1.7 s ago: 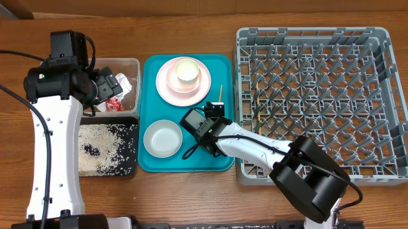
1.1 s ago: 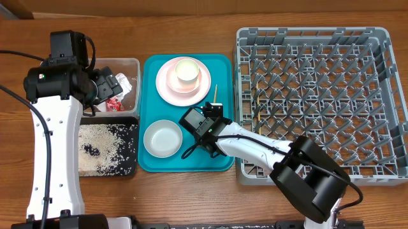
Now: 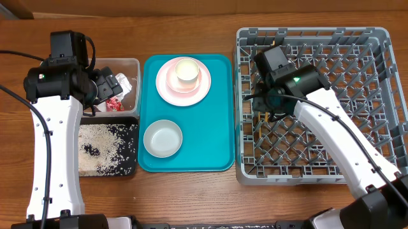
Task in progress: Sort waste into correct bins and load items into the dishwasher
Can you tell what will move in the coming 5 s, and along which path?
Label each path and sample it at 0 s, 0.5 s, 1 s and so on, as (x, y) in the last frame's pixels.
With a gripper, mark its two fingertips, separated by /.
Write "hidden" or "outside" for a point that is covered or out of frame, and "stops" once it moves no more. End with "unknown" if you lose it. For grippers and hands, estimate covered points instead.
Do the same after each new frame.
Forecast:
wooden chopstick: (270, 81) (271, 98) (270, 104) (268, 109) stops
robot's right gripper: (270, 105)/(270, 105) (275, 117)/(276, 117) (262, 116)/(271, 116) (242, 100)/(256, 100) (234, 111)/(244, 111) (236, 112)/(242, 112) (237, 114)/(242, 114) (239, 118)/(246, 118) (226, 85)/(234, 85) (166, 157)/(175, 150) (150, 148)/(162, 137)

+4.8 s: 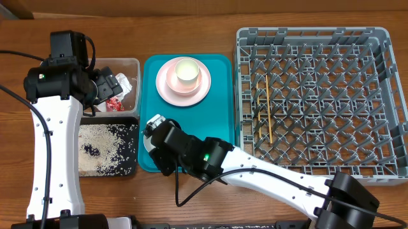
grey-white bowl: (163, 138) (163, 138) (184, 134) (196, 132) (196, 132) (207, 114) (232, 70) (254, 38) (260, 53) (274, 65) (280, 69)
robot's right gripper: (153, 157)/(163, 148) (152, 150)/(164, 138) (189, 131)/(202, 125) (175, 135)/(190, 127) (175, 145)/(188, 137) (183, 140)/(183, 140) (207, 64)/(207, 64) (262, 28)/(262, 28) (263, 46)/(263, 46) (297, 45)/(296, 53) (338, 49)/(338, 60)

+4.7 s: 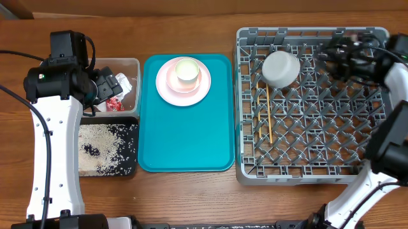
cream cup: (187, 71) (187, 71) hidden hidden hidden hidden hidden hidden (211, 60) (247, 77) (258, 97)
robot's right gripper: (323, 45)/(320, 55) (309, 39)/(317, 45) (188, 74)/(205, 64) (174, 80)/(190, 70) (175, 83)/(187, 75) (173, 86)/(182, 79) (178, 83)/(180, 82) (179, 72)/(179, 72) (221, 52)/(221, 52) (262, 74)/(262, 74) (273, 91)/(273, 91)

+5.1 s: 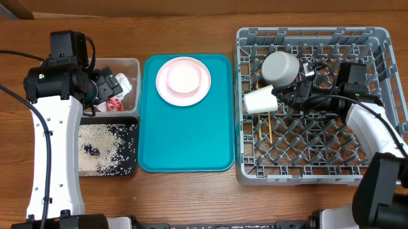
cream cup: (260, 101) (259, 102) (267, 108) (275, 115) (275, 115) (275, 115) (275, 116) (275, 116) (275, 116) (275, 116) hidden
robot's right gripper: (272, 92)/(272, 92) (272, 95)/(272, 95) (287, 99)/(288, 102) (310, 96)/(313, 101) (285, 98)/(285, 98) (282, 112)/(282, 112) (269, 72)/(275, 72) (215, 63)/(240, 56) (181, 68)/(195, 63) (165, 92)/(179, 83) (178, 96)/(183, 92)

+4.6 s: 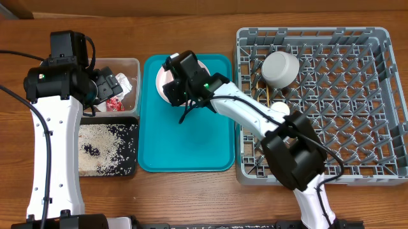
pink bowl: (184, 78) (186, 77) (188, 76) (219, 93) (253, 103) (283, 113) (275, 133) (277, 140) (278, 147) stops
robot's right gripper: (165, 94)/(179, 85) (180, 96)/(184, 94) (176, 89)/(177, 89) (213, 89)/(213, 89) (251, 85)/(251, 85) (284, 102)/(284, 102) (281, 122)/(281, 122) (284, 131)/(284, 132) (297, 126)/(300, 138) (320, 113)/(329, 124) (283, 139)/(283, 139)

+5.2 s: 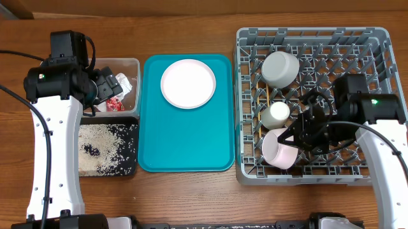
pink bowl: (280, 149) (283, 149) (286, 150) stops
pink plate: (188, 84) (188, 84) (188, 84) (188, 84) (188, 84) (188, 84) (188, 84) (195, 95) (199, 103) (200, 106) (201, 107)
robot's right gripper: (281, 144)/(281, 144) (297, 149)/(299, 150) (237, 126)/(240, 127) (179, 145)/(189, 139) (181, 138)/(192, 134) (183, 97)/(195, 92) (186, 94)/(191, 93) (201, 113)/(201, 113) (192, 127)/(192, 127) (170, 131)/(180, 124) (174, 127)/(184, 120)

